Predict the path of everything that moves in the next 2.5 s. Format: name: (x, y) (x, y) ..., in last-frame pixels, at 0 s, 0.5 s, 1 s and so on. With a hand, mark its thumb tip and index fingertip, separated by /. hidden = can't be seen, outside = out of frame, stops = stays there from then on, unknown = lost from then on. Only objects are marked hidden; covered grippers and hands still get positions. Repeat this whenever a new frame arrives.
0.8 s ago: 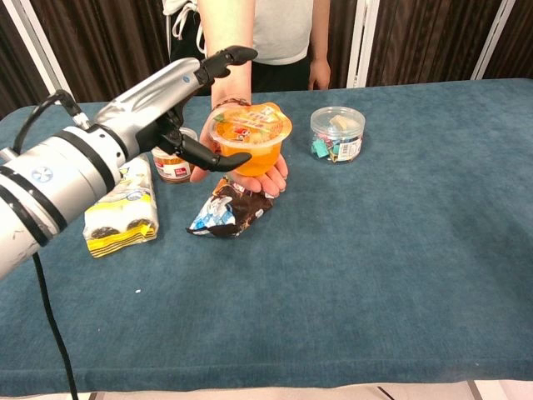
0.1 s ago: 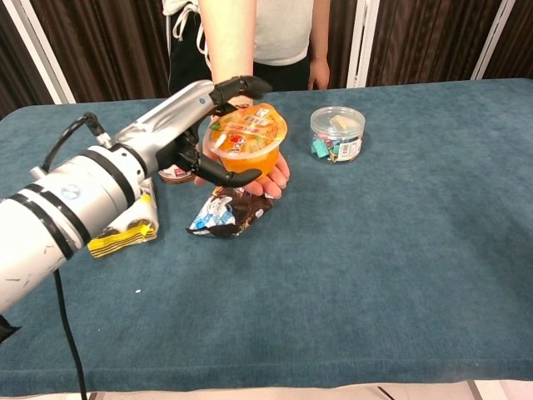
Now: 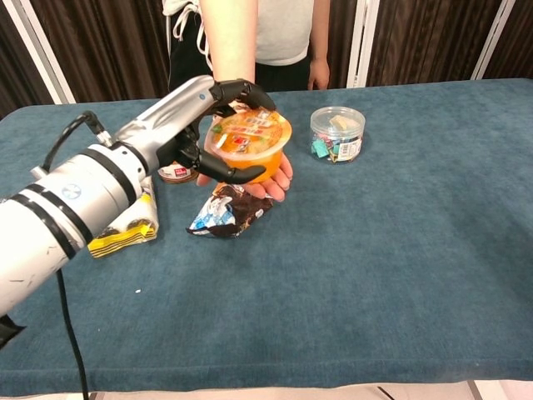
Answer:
orange jelly cup: (250, 143) (232, 92) (115, 192) (45, 255) (45, 260) (44, 260)
left robot hand: (265, 169)/(275, 108) (247, 119)/(255, 63) (126, 221)/(141, 169) (49, 292)/(44, 232) (45, 308)/(0, 233) outside
human hand on the left: (200, 183)/(261, 197) (180, 175)/(247, 184) (178, 162)/(249, 177) (174, 153)/(248, 174) stops

